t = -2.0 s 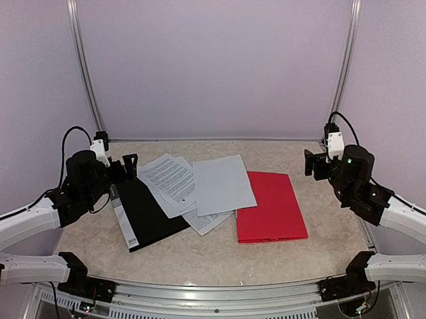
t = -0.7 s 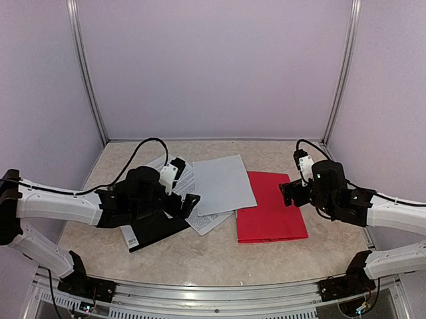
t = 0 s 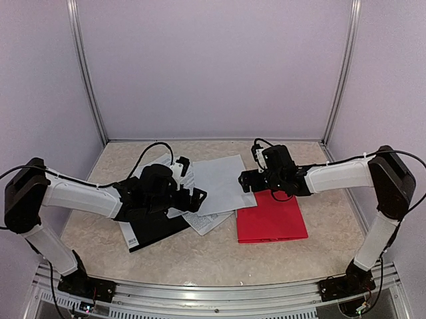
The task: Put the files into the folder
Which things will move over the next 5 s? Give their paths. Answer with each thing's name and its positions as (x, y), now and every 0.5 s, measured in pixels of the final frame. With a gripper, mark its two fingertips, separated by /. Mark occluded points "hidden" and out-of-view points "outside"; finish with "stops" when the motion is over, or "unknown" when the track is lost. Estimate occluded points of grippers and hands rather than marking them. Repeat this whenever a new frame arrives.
blank white sheet: (222, 185) (222, 185) (220, 185) (214, 187) (198, 192) (194, 194) stops
robot's left gripper: (182, 187)/(206, 194) (182, 183)/(202, 180) (187, 190)/(205, 185) (185, 195)/(203, 189) (165, 187)/(186, 182) (152, 179)/(179, 176) (190, 184)/(215, 195) (252, 209)/(264, 234) (252, 221)/(258, 243) (255, 218)/(260, 236) (254, 220)/(257, 229)
robot's right gripper: (240, 179)/(261, 175) (237, 174)/(253, 174) (237, 177)/(250, 178) (235, 177)/(240, 179) (216, 187)/(219, 188) (210, 192)/(230, 188) (247, 175)/(269, 171) (279, 183)/(300, 184) (277, 189)/(297, 190) (276, 191)/(296, 193) (276, 193)/(296, 194)

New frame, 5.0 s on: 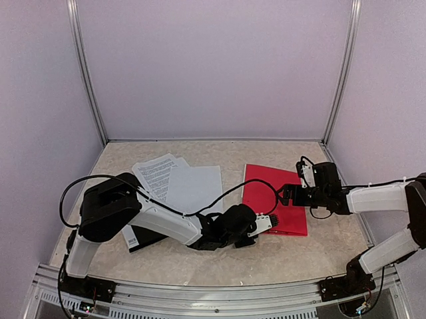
red folder: (273, 201) (272, 197) (254, 193) (232, 190) (214, 193) (214, 193) (221, 198) (220, 191) (228, 199) (227, 210) (223, 207)
robot's left gripper: (254, 221)/(257, 229) (252, 213)/(252, 213) (226, 200)/(227, 201) (197, 202)/(198, 202) (178, 207)/(178, 207) (170, 215)/(179, 210) (181, 201)/(194, 198) (186, 179)/(193, 176) (192, 193)/(192, 193) (179, 217)/(182, 214) (167, 224)/(178, 216)
robot's right gripper: (276, 193)/(296, 194) (280, 171)/(300, 173) (287, 150)/(308, 154) (266, 184)/(288, 184) (242, 204)/(261, 199) (233, 213)/(252, 204) (239, 222)/(256, 210) (242, 222)/(257, 211) (244, 207)/(263, 197) (225, 212)/(242, 205) (213, 207)/(225, 202)

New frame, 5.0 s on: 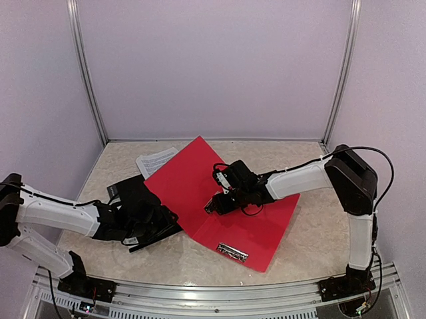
red folder: (222, 206) (221, 204) (229, 214) (237, 221) (234, 218) (235, 218) (238, 217) (243, 213) (233, 227) (225, 224) (226, 215)
printed paper sheets: (180, 185) (180, 185) (180, 191) (181, 202) (182, 205) (182, 205) (182, 205) (182, 205) (182, 206) stops
robot's left gripper: (166, 224)/(177, 216) (156, 212)/(172, 206) (182, 184)/(198, 179) (194, 188)/(209, 184) (189, 188)/(204, 184) (185, 191)/(201, 188) (179, 182)/(195, 179) (167, 171)/(184, 168) (143, 160)/(159, 155) (149, 173)/(165, 168) (173, 188)/(189, 182)
robot's right gripper: (212, 207)/(225, 201) (214, 205)/(225, 199) (222, 217)/(229, 209) (232, 226)/(242, 216) (225, 213)/(238, 210) (225, 211)/(234, 210) (233, 206)/(238, 205) (238, 195)/(244, 192) (225, 213)/(227, 208) (228, 229)/(228, 227) (248, 216)/(258, 207)

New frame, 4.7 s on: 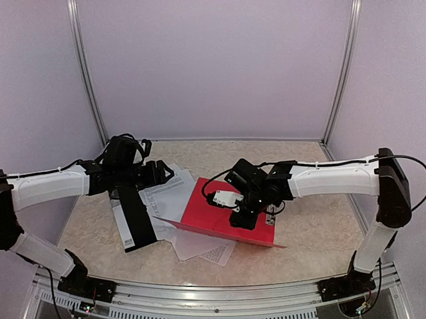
red folder: (226, 217) (226, 215) (225, 224) (224, 234) (224, 238) (223, 239) (223, 239) (227, 240) (231, 229) (231, 226) (231, 235)
robot's left gripper: (157, 178)/(173, 173) (181, 192)/(196, 188) (197, 211)/(207, 216) (208, 243)/(213, 252) (227, 260)/(233, 272) (226, 258)/(232, 270) (225, 255)/(232, 268) (226, 253)/(233, 265) (210, 212)/(224, 225) (216, 233)/(224, 246) (226, 253)/(230, 270)
robot's right gripper: (232, 224)/(236, 215) (247, 222)/(258, 213) (254, 245)/(264, 238) (272, 236)/(289, 234) (277, 219)/(293, 218) (261, 206)/(276, 204) (263, 211)/(278, 209) (265, 211)/(274, 210) (279, 196)/(280, 196) (277, 188)/(284, 186) (289, 215)/(303, 220)

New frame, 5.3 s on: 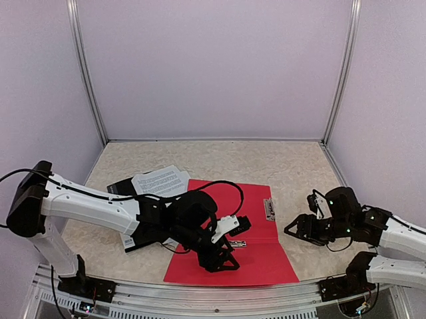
red folder: (230, 237) (230, 241) (230, 242) (231, 244) (240, 222) (245, 218) (237, 225) stops
blank white sheet: (198, 229) hidden hidden (194, 218) (202, 214) (204, 218) (205, 235) (214, 241) (228, 248) stops
printed paper sheets: (180, 211) (180, 211) (180, 211) (178, 211) (180, 207) (184, 211) (187, 227) (192, 234) (196, 239) stops
robot's left gripper: (232, 251)/(238, 268) (230, 248)/(238, 263) (228, 248)/(237, 263) (225, 244)/(235, 259) (221, 226)/(233, 240) (210, 201)/(225, 215) (182, 175)/(201, 182) (169, 179)/(188, 182) (175, 191)/(192, 194) (178, 207)/(193, 210) (189, 213)/(203, 219)
robot's right gripper: (285, 230)/(299, 236) (272, 241)/(287, 246) (264, 251)/(276, 256) (276, 246)/(276, 246) (292, 211)/(292, 211) (290, 201)/(290, 201) (276, 194)/(276, 194) (260, 195)/(260, 195) (248, 192)/(249, 191) (240, 182)/(247, 168) (240, 200)/(249, 194)

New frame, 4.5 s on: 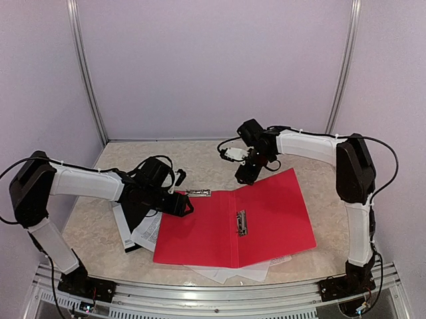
blank white sheet: (228, 248) (228, 248) (228, 248) (228, 248) (228, 248) (228, 248) (228, 248) (229, 248) (232, 248) (235, 248) (236, 248)
robot's left gripper: (178, 207)/(193, 210) (189, 213)/(203, 219) (231, 217)/(239, 225) (240, 225)/(245, 231) (241, 228)/(245, 234) (241, 231)/(244, 235) (243, 230)/(244, 233) (244, 232)/(244, 232) (247, 232)/(247, 232) (250, 232)/(251, 233) (251, 233)/(251, 233)
robot's right gripper: (240, 182)/(247, 168) (240, 200)/(249, 194) (255, 219)/(261, 216) (268, 223)/(271, 221) (266, 224)/(269, 223) (266, 224)/(268, 224) (266, 225)/(268, 224) (266, 225)/(267, 224) (266, 226)/(267, 225) (264, 224)/(265, 224) (256, 225)/(256, 225)

